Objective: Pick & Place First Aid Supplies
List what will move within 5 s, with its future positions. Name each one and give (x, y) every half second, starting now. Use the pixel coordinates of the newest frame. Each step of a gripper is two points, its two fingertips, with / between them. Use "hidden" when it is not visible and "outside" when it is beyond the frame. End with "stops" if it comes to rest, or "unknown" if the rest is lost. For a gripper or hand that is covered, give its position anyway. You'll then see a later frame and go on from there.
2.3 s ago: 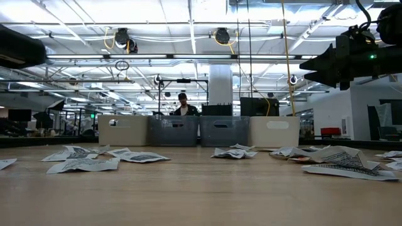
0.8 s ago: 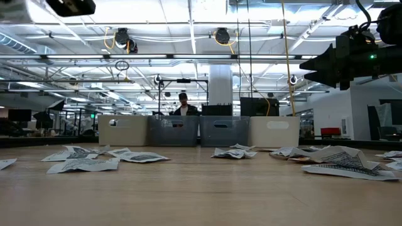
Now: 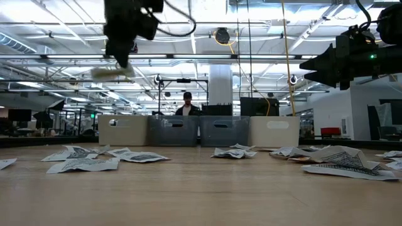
wrapped beige bandage roll: (113, 73) (114, 90) hidden hidden hidden hidden hidden hidden hidden hidden hidden
robot's left gripper: (125, 69)/(125, 69) (124, 87)/(124, 87) (130, 115)/(130, 115) (133, 132)/(134, 132) (128, 126)/(138, 126) (115, 101)/(121, 97) (129, 96)/(129, 91) (136, 79)/(122, 69) (24, 21)/outside outside outside

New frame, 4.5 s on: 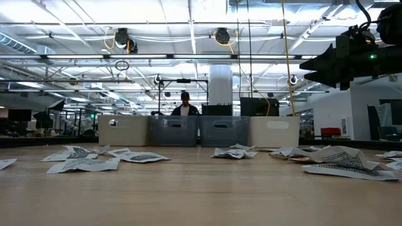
wrapped beige bandage roll: hidden hidden hidden hidden hidden hidden hidden (77, 26) (138, 79) (128, 92) hidden
robot's left gripper: outside outside outside outside outside outside outside (81, 37)/(80, 37) (139, 83)/(139, 83) (128, 94)/(128, 94) (133, 121)/(133, 121)

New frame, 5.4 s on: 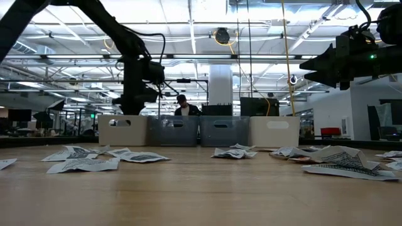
robot's left gripper: (131, 128)/(132, 129) (126, 128)/(135, 129) (125, 122)/(135, 123) (123, 99)/(132, 98) (139, 92)/(139, 88) (135, 72)/(114, 62) (58, 29)/outside (13, 15)/outside outside outside outside

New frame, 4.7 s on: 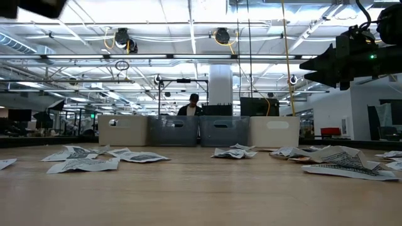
wrapped beige bandage roll: hidden hidden hidden hidden hidden (68, 30) (144, 77) (132, 92) (129, 105) hidden hidden
robot's left gripper: outside outside outside outside outside (87, 41)/(87, 41) (135, 79)/(135, 79) (124, 93)/(124, 93) (123, 106)/(123, 106) (130, 124)/(130, 124) (128, 132)/(129, 132)

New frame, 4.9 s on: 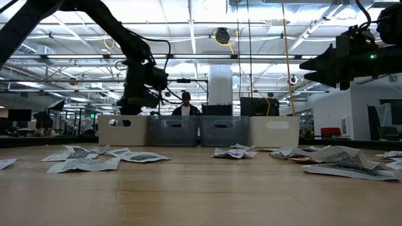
robot's left gripper: (127, 132)/(127, 132) (127, 131)/(131, 132) (120, 117)/(126, 117) (125, 109)/(131, 108) (141, 99)/(140, 96) (141, 64)/(125, 55) (119, 49)/(108, 32) (90, 46)/(89, 28) (3, 45)/outside outside outside

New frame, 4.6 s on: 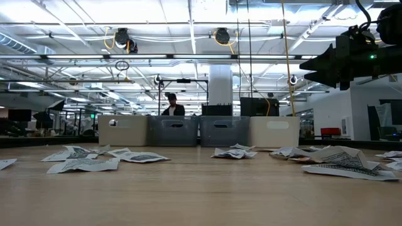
white gauze roll: hidden hidden hidden hidden hidden hidden hidden hidden (54, 85) (90, 103) (106, 103)
robot's left gripper: outside outside outside outside outside outside outside outside (82, 95)/(82, 95) (99, 110)/(99, 110) (115, 108)/(115, 108)

